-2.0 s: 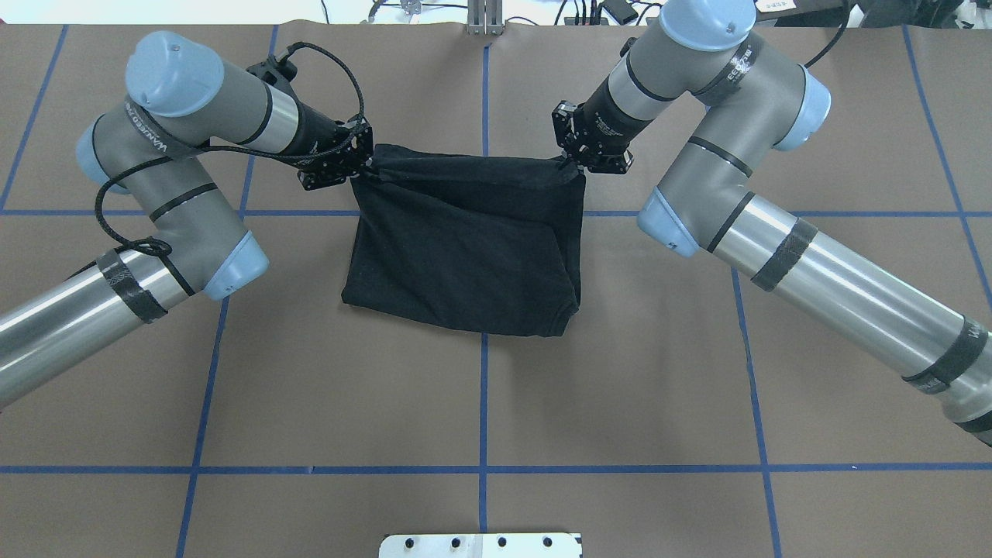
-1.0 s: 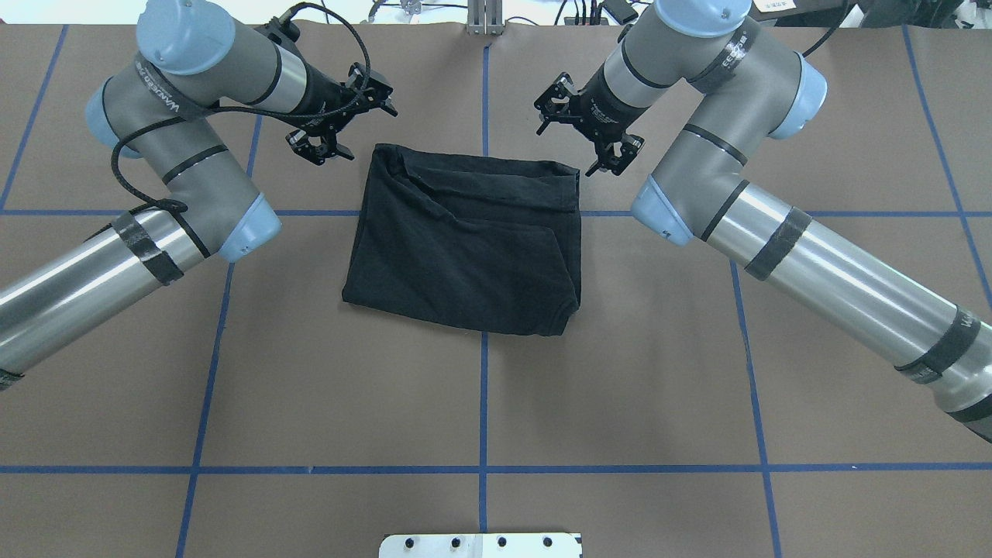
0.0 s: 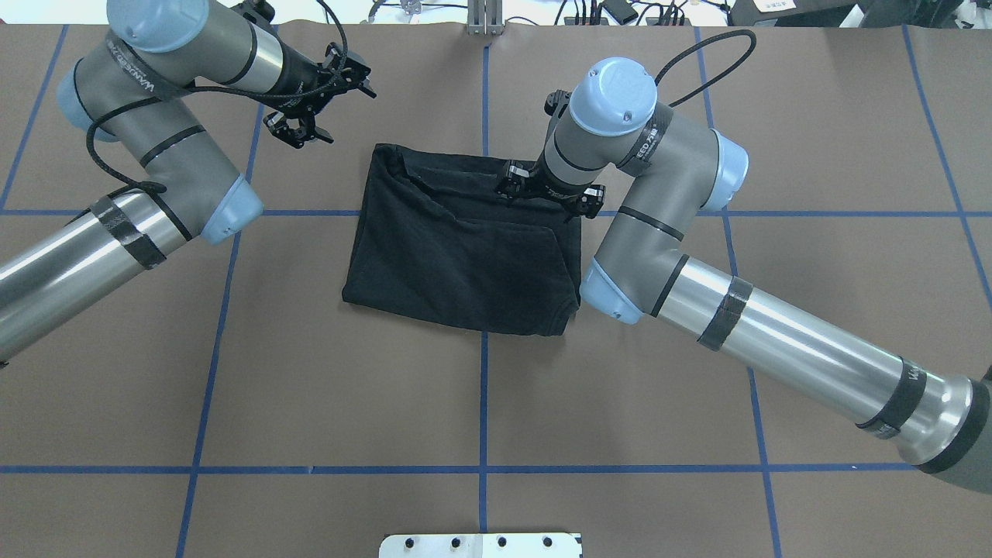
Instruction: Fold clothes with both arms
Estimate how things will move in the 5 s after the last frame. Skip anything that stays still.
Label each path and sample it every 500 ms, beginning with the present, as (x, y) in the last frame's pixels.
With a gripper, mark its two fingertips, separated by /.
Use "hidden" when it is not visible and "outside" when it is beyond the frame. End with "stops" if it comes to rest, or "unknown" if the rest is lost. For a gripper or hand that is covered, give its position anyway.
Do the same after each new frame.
robot's left gripper: (332, 137)/(371, 97) (330, 138)/(370, 97) (329, 138)/(368, 97) (327, 141)/(366, 100) (327, 141)/(366, 101) (326, 141)/(365, 101) (325, 141)/(364, 101) (325, 141)/(364, 101) (326, 140)/(365, 100) (333, 138)/(372, 97) (292, 129)/(336, 96)
robot's right gripper: (511, 204)/(563, 218) (516, 215)/(567, 219) (519, 233)/(560, 235) (527, 238)/(559, 239) (545, 234)/(547, 234) (548, 227)/(549, 227) (556, 200)/(557, 200) (566, 194)/(567, 194) (567, 183)/(570, 183) (552, 149)/(599, 157) (606, 97)/(660, 111)

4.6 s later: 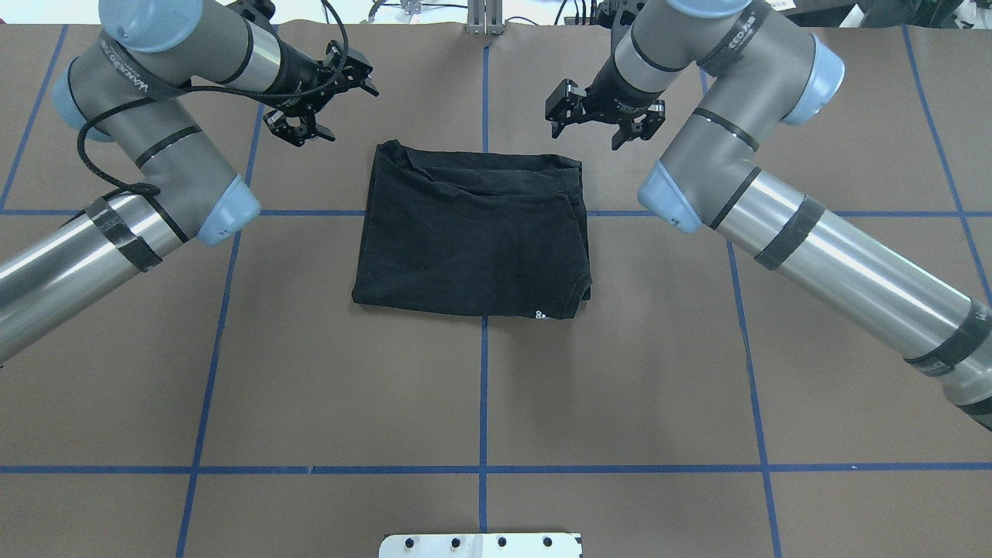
robot's left gripper: (332, 135)/(372, 94) (261, 131)/(306, 102) (123, 120)/(174, 108) outside/(43, 120) outside outside outside outside outside outside outside
robot's right gripper: (558, 136)/(610, 146) (630, 93)/(685, 106) (752, 105)/(807, 105) (874, 133)/(929, 121) (953, 163)/outside outside outside outside outside outside outside

